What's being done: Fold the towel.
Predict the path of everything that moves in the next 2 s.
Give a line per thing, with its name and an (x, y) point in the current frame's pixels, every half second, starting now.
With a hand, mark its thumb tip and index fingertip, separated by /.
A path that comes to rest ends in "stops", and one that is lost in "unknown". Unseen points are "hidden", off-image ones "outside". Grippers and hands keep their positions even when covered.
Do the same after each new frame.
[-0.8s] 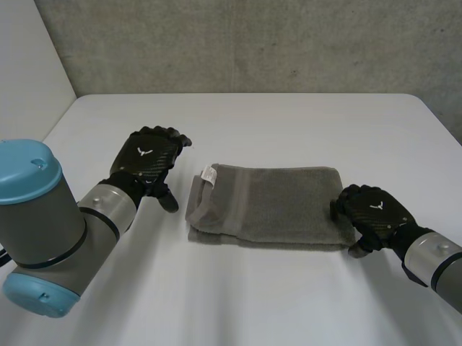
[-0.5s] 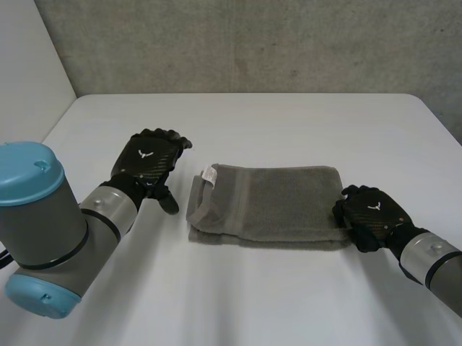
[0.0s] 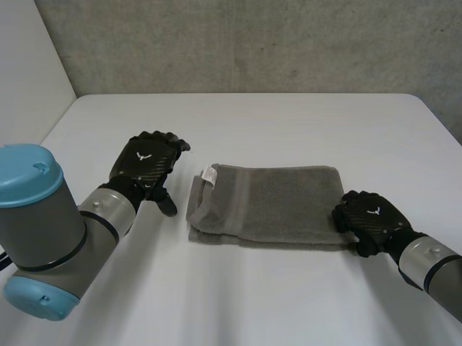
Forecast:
grey towel: (267, 207) (250, 206) (229, 204) stops
left gloved robot hand: (173, 213)/(188, 149) (168, 206)/(182, 139) (159, 199)/(170, 132) (183, 198)/(194, 133) (196, 237)/(201, 181)
right gloved robot hand: (349, 246)/(339, 229) (310, 187)/(296, 172) (191, 238)/(180, 227) (266, 216)/(239, 151) (263, 239)/(249, 183)

